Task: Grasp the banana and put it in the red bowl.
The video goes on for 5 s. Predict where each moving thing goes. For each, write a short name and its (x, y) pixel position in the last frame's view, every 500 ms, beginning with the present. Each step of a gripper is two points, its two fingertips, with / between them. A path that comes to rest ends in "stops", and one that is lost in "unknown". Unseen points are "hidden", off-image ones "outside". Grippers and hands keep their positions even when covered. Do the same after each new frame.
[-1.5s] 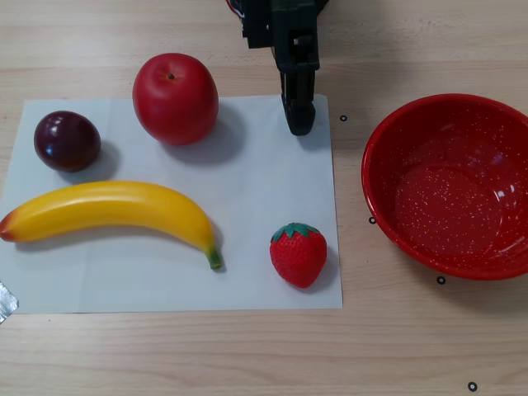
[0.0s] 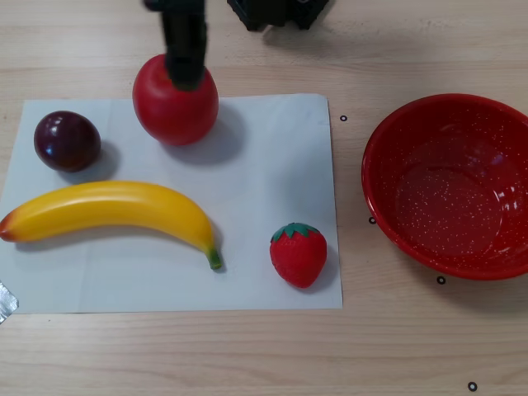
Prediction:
yellow banana: (113, 209) (113, 209) (113, 209) (113, 209) (113, 209) (113, 209) (113, 209) (113, 209) (113, 209) (107, 203) (94, 173)
black gripper: (186, 85)/(187, 87) (125, 114)/(129, 117) (94, 147)/(106, 130) (70, 186)/(99, 119) (62, 222)/(96, 127) (72, 242)/(103, 142) (92, 258)/(117, 157) (105, 255)/(125, 170) (109, 245)/(126, 180) (103, 238)/(123, 175) (92, 209)/(114, 143)

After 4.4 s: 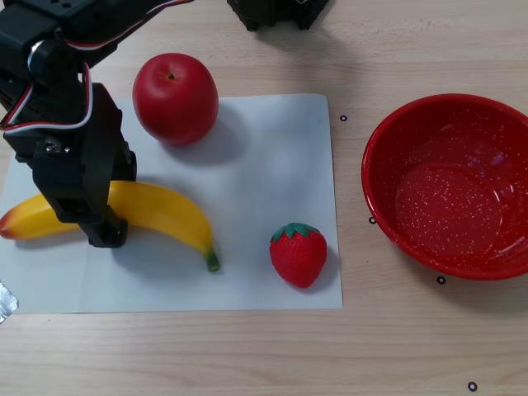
yellow banana: (112, 209) (88, 181) (117, 138) (276, 113) (409, 100) (493, 89) (464, 134) (448, 217) (439, 209) stops
black gripper: (108, 243)/(126, 181) (84, 218)/(109, 152) (125, 175)/(136, 107) (287, 153)/(257, 91) (423, 138)/(368, 85) (511, 126)/(447, 84) (496, 163)/(432, 115) (508, 160)/(434, 110) (477, 119)/(456, 108) (398, 78)/(384, 71) (339, 95)/(331, 89)

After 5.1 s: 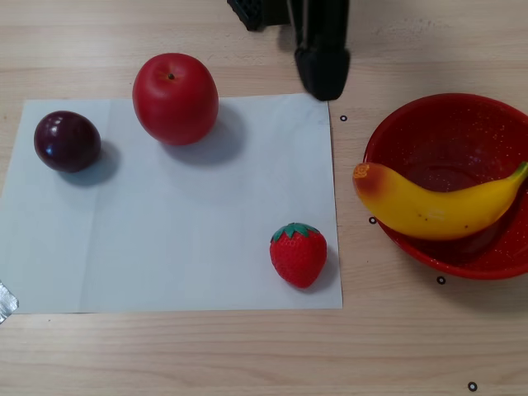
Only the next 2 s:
black gripper: (328, 98)/(321, 93) (312, 134)/(309, 128) (299, 150)/(296, 144) (298, 158)/(296, 152) (296, 147)/(295, 141)

